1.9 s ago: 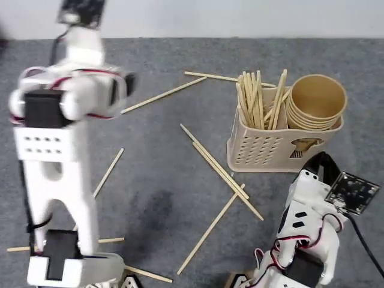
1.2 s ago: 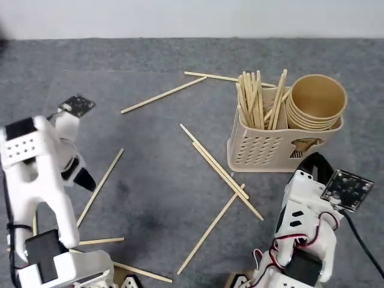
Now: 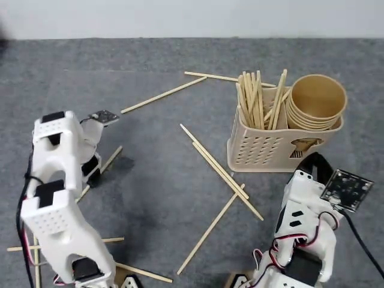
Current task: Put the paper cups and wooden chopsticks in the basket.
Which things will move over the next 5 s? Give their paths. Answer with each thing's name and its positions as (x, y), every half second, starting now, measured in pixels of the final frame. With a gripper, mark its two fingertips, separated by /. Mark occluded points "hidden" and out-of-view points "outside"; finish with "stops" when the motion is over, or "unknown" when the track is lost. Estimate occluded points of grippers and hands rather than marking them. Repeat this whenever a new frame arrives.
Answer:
wooden chopstick: (91, 185) (144, 124) (197, 64) (238, 38) (253, 70) (256, 109) stops
left gripper: (95, 184)/(90, 180) (148, 118)/(142, 115) (201, 53)/(193, 51) (243, 31)/(234, 30) (240, 54)/(227, 52) (198, 46)/(170, 44) (179, 98)/(154, 90) (115, 106)/(93, 107) (100, 117)/(79, 122) (103, 125)/(82, 133) (103, 126)/(82, 135)
right gripper: (314, 154)/(319, 154) (314, 154)/(319, 154) (314, 154)/(319, 154) (314, 154)/(319, 154) (314, 154)/(319, 154) (314, 154)/(319, 154) (314, 154)/(319, 154) (288, 148)/(295, 148) (212, 160)/(220, 157) (198, 165)/(209, 157) (197, 158)/(211, 148)

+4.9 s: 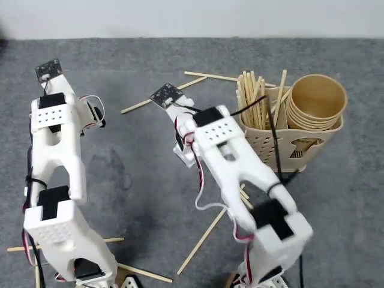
wooden chopstick: (214, 161) (214, 161) (205, 167) (188, 147) (196, 105) (254, 60) (281, 35) (277, 57) (264, 91) (259, 107) (258, 109)
wooden chopstick: (228, 181) (226, 179) (210, 176) (189, 151) (196, 107) (256, 63) (282, 38) (278, 59) (266, 93) (262, 108) (263, 110)
left gripper: (104, 126)/(83, 134) (101, 128)/(80, 137) (100, 128)/(80, 137) (99, 128)/(79, 137) (97, 127)/(76, 136) (97, 127)/(76, 136) (97, 127)/(76, 136) (97, 127)/(76, 136) (97, 127)/(76, 136) (84, 143)/(62, 147) (62, 169)/(37, 164)
right gripper: (197, 158)/(212, 148) (199, 155)/(208, 149) (189, 160)/(194, 155) (173, 141)/(179, 136) (191, 102)/(198, 97) (242, 36)/(253, 34) (274, 6)/(285, 6) (268, 27)/(283, 26) (252, 60)/(273, 59) (241, 109)/(262, 106) (233, 169)/(252, 162)

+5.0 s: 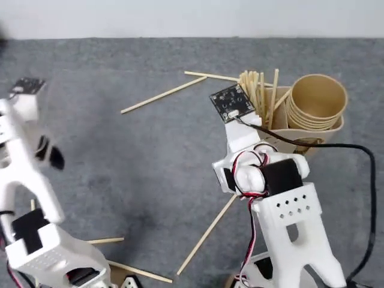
wooden chopstick: (65, 244) (65, 244) (65, 244) (65, 245) (65, 245) (65, 241) (60, 232) (53, 220) (63, 187) (96, 131) (147, 68)
wooden chopstick: (119, 265) (119, 265) (118, 265) (118, 264) (117, 263) (114, 240) (111, 220) (108, 212) (112, 224) (114, 229) (114, 231)
left gripper: (62, 169)/(37, 164) (37, 222)/(31, 202) (34, 246)/(35, 222) (46, 251)/(45, 230) (58, 256)/(56, 238) (62, 250)/(60, 239) (60, 238)/(57, 230) (58, 226)/(54, 217) (68, 191)/(65, 183) (100, 135)/(94, 129) (153, 68)/(144, 68)
right gripper: (233, 169)/(252, 162) (233, 169)/(252, 162) (233, 169)/(252, 162) (233, 169)/(252, 162) (233, 169)/(252, 162) (233, 169)/(252, 162) (233, 169)/(252, 162) (233, 169)/(252, 162) (233, 176)/(252, 169) (233, 186)/(252, 178) (231, 194)/(249, 185)

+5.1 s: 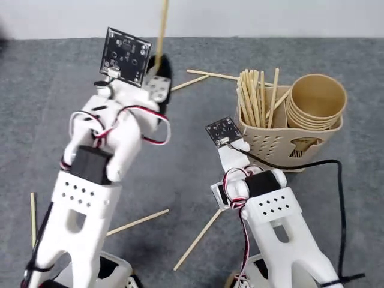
wooden chopstick: (158, 55) (224, 43) (264, 54) (280, 116) (282, 131) stops
wooden chopstick: (166, 92) hidden (166, 92) hidden (166, 92) (166, 92) (166, 92) (166, 92) (166, 92) (167, 94) (174, 105)
left gripper: (164, 55)/(154, 56) (233, 35)/(220, 38) (271, 56)/(261, 56) (250, 50)/(228, 48) (161, 69)/(136, 67) (145, 103)/(124, 92) (145, 121)/(128, 106) (144, 121)/(128, 106) (136, 112)/(128, 104) (133, 103)/(128, 98) (138, 120)/(134, 115)
right gripper: (231, 196)/(249, 187) (232, 203)/(250, 194) (234, 201)/(252, 192) stops

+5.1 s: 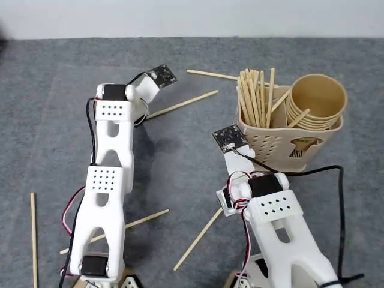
wooden chopstick: (175, 107) (177, 110) (179, 113) (179, 113) (179, 113) (190, 126) (209, 152) (210, 156) stops
left gripper: (139, 124)/(135, 118) (147, 133)/(138, 120) (154, 143)/(142, 122) (151, 133)/(139, 114) (151, 127)/(142, 119) (164, 144)/(160, 138) (173, 160)/(167, 146) (182, 181)/(177, 170) (187, 176)/(178, 163) (193, 176)/(183, 163) (190, 170)/(180, 156)
right gripper: (235, 201)/(253, 192) (235, 201)/(253, 192) (235, 201)/(253, 192) (235, 201)/(253, 192) (235, 201)/(253, 192) (235, 201)/(253, 192) (235, 201)/(253, 192) (235, 201)/(253, 192) (234, 191)/(253, 183) (231, 187)/(249, 180) (230, 184)/(248, 178)

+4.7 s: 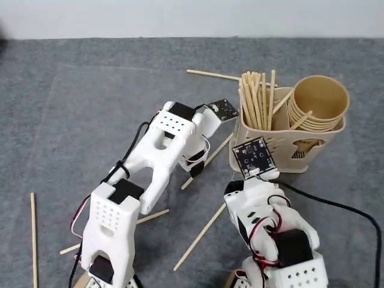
wooden chopstick: (257, 109) (257, 108) (257, 107) (257, 107) (257, 107) (256, 106) (249, 105) (254, 107) stops
wooden chopstick: (259, 109) (259, 109) (260, 108) (260, 107) (260, 107) (258, 107) (252, 105) (256, 107) stops
wooden chopstick: (265, 110) (265, 110) (265, 109) (265, 109) (265, 109) (263, 108) (257, 106) (262, 108) (265, 110) stops
wooden chopstick: (284, 133) (284, 133) (284, 132) (284, 132) (284, 132) (282, 132) (274, 131) (278, 133) stops
stack of brown paper cups: (318, 104) (318, 104) (319, 104) (319, 103) (319, 103) (317, 102) (309, 101) (314, 106) (317, 109) stops
left gripper: (195, 176)/(185, 163) (186, 166)/(176, 152) (177, 155)/(167, 140) (158, 144)/(146, 129) (108, 135)/(88, 127) (94, 144)/(75, 141) (95, 147)/(76, 144) stops
right gripper: (230, 185)/(248, 179) (230, 184)/(248, 178) (230, 184)/(248, 178) (231, 184)/(249, 178) (233, 186)/(252, 182) (222, 187)/(241, 184) (215, 185)/(234, 182) (222, 186)/(240, 183) (216, 188)/(235, 181) (197, 180)/(216, 173) (192, 174)/(210, 169)

